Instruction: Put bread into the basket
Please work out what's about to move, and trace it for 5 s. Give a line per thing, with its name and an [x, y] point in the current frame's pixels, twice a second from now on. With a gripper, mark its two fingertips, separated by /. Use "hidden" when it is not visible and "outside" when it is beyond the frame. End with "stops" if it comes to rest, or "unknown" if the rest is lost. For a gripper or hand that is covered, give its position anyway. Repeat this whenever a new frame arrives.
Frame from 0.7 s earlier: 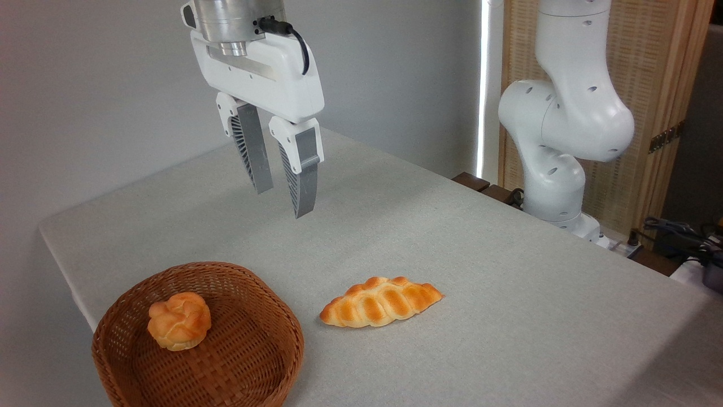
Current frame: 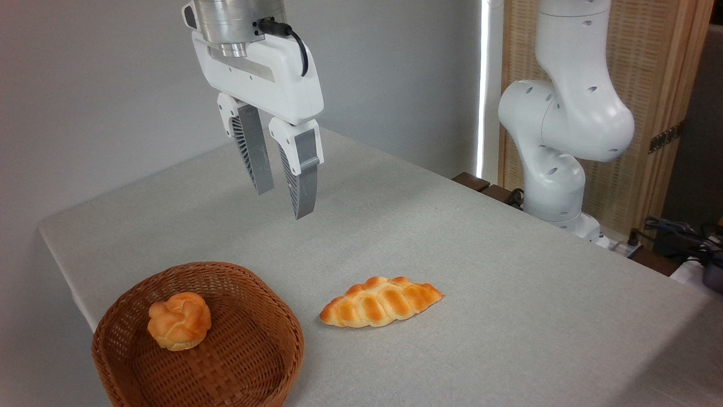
long braided bread: [381, 303] [381, 303] [381, 303] [381, 303] [379, 293] [376, 276] [312, 277] [212, 303] [199, 321] [200, 335] [201, 349]
robot gripper: [265, 192]/[304, 216] [298, 213]/[328, 240] [336, 251]/[357, 280] [361, 289]/[378, 315] [364, 286]/[379, 309] [362, 268]/[375, 289] [298, 270]/[316, 289] [197, 296]/[221, 315] [195, 291]/[221, 313] [222, 248]/[257, 272] [250, 206]/[292, 231]

